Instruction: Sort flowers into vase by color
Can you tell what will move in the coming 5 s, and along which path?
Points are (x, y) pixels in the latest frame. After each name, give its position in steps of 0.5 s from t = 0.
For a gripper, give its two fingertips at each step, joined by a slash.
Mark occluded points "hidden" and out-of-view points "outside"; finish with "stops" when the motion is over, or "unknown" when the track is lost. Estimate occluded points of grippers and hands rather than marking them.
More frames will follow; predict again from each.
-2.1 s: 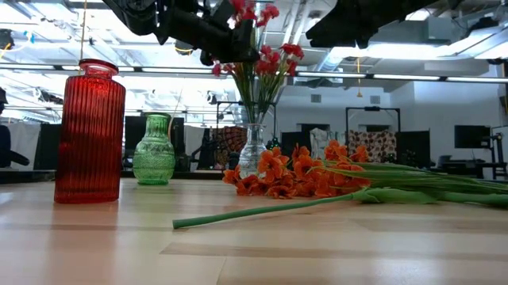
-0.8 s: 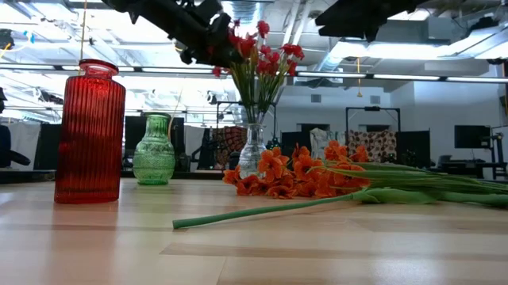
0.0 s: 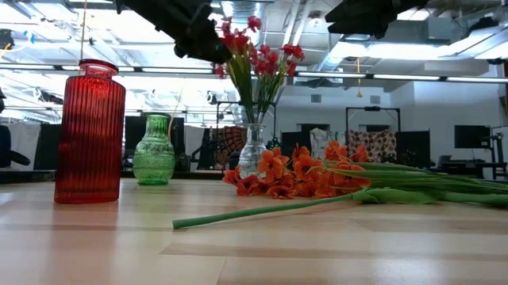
orange flower bunch: (385, 176) (385, 176) (385, 176) (385, 176) (385, 176) (385, 176) (385, 176) (385, 176) (383, 175) (381, 173) (377, 155)
orange flower bunch: (284, 177) (284, 177) (284, 177) (284, 177) (284, 177) (284, 177) (284, 177) (284, 177) (284, 177) (284, 177) (274, 178)
robot's left gripper: (224, 62)/(230, 59) (242, 65)/(249, 65) (246, 74)/(251, 76) (232, 78)/(237, 82) (219, 62)/(223, 62) (209, 61)/(209, 57) (213, 59)/(212, 50) (211, 53)/(210, 45) stops
robot's right gripper: (326, 21)/(329, 31) (326, 23)/(329, 33) (326, 23)/(329, 33) (326, 24)/(329, 33) (328, 29)/(331, 38) (347, 38)/(347, 50) (374, 72)/(368, 82) (431, 131)/(422, 140) (473, 185)/(462, 185) (475, 199)/(469, 197) (466, 168)/(464, 168)

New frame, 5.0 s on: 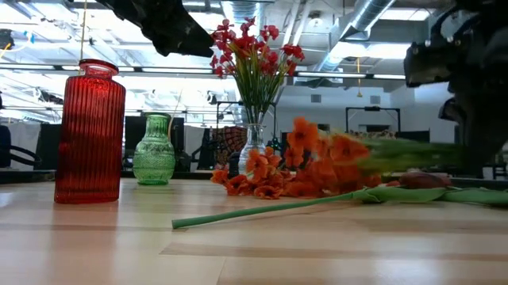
orange flower bunch: (377, 155) (386, 102) (394, 49) (379, 14) (332, 18) (295, 23) (278, 22) (266, 21) (255, 18) (247, 13) (207, 21)
robot's left gripper: (211, 53)/(211, 45) (211, 53)/(211, 44) (215, 46)/(215, 34) (244, 3)/outside outside outside outside outside outside outside outside
robot's right gripper: (466, 168)/(464, 168) (439, 91)/(437, 94) outside outside outside outside outside outside outside outside/(248, 4) (272, 15)/(275, 25)

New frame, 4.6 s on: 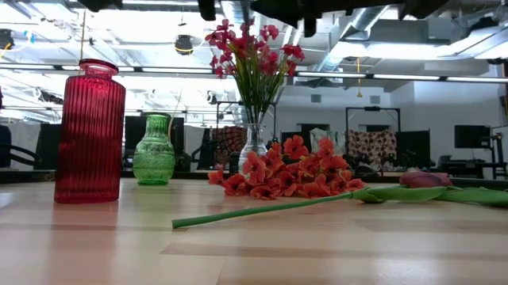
orange flower bunch: (245, 12) (198, 24) (151, 36) (159, 44) (167, 51) (164, 56) (161, 61) (158, 66) (156, 72) stops
robot's left gripper: outside outside (168, 18)/(168, 17) (173, 38)/(174, 38) (183, 61)/(184, 61) (182, 61)/(185, 59) (176, 56)/(184, 49) (164, 60)/(172, 54) (156, 82)/(161, 80) (143, 86)/(144, 80) (148, 52)/(139, 33)
robot's right gripper: outside/(253, 9) (272, 17)/(275, 26) (272, 25)/(276, 34) (273, 34)/(276, 41) (277, 47)/(281, 53) (277, 47)/(281, 53) (278, 45)/(282, 53) (294, 30)/(296, 40) (296, 29)/(298, 40) (307, 34)/(308, 43) (337, 67)/(336, 72)

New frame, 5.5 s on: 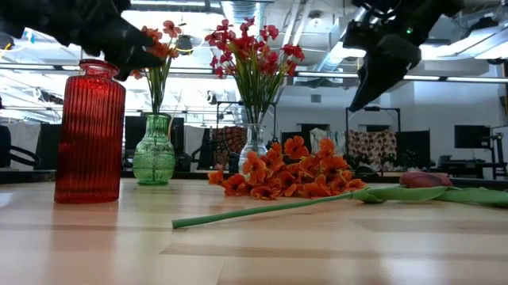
red tulip with green stem: (472, 196) (472, 196) (472, 196) (472, 196) (464, 185) (451, 166) (425, 104) (361, 45) (294, 42) (267, 51) (266, 51)
red tulip with green stem: (349, 197) (349, 197) (349, 197) (349, 197) (329, 197) (297, 197) (275, 200) stops
robot's left gripper: (162, 61)/(154, 45) (171, 71)/(164, 56) (171, 69)/(164, 53) (171, 69)/(164, 53) (171, 69)/(164, 53) (171, 68)/(164, 52) (178, 49)/(171, 30) (193, 29)/(188, 7) (238, 7)/outside outside outside
robot's right gripper: (355, 109)/(352, 111) (424, 121)/(428, 130) (493, 158)/(502, 160) outside outside outside (449, 102)/(449, 103) (334, 5)/(334, 6) outside (261, 4)/(262, 5) (262, 2)/(262, 3)

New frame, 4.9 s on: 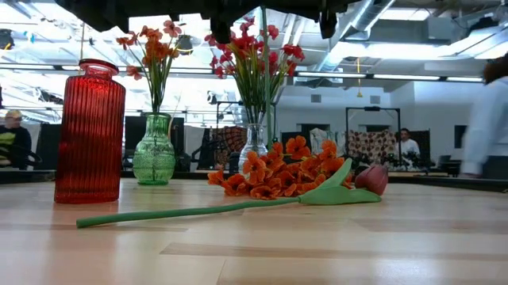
red tulip with green stem: (266, 51) (266, 51) hidden (117, 20) (104, 30) (99, 36) (103, 38) (107, 45) (110, 51) (109, 54) (108, 55)
robot's left gripper: outside outside outside outside outside outside outside outside outside outside (132, 6)/outside
robot's right gripper: (262, 2)/(262, 3) outside/(263, 8) outside/(280, 6) outside/(281, 5) outside/(281, 5) outside/(281, 6) outside/(281, 7) outside/(281, 6) outside/(281, 7) (287, 54)/(290, 62) (339, 123)/(335, 122)

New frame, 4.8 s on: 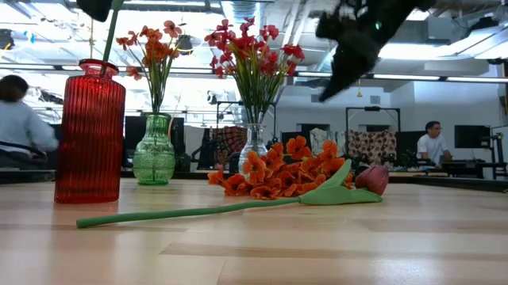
orange flower bunch: (303, 170) (304, 171) (305, 172) (295, 174) (284, 175) (292, 172) (312, 165) (332, 157) (344, 117) (354, 68) (365, 19)
orange flower bunch: (271, 179) (271, 179) (271, 179) (265, 178) (258, 176) (261, 176) (267, 177) (273, 177) (277, 177) (282, 177) (286, 177)
robot's left gripper: outside (133, 7)/outside stops
robot's right gripper: (322, 102)/(322, 102) (343, 149)/(335, 147) (351, 189)/(339, 185) (354, 192)/(347, 190) (356, 192)/(355, 191) (359, 182)/(359, 182) (370, 166)/(370, 166) (388, 141)/(388, 141) (403, 100)/(403, 100) (418, 54)/(418, 54) (406, 29)/(406, 29)

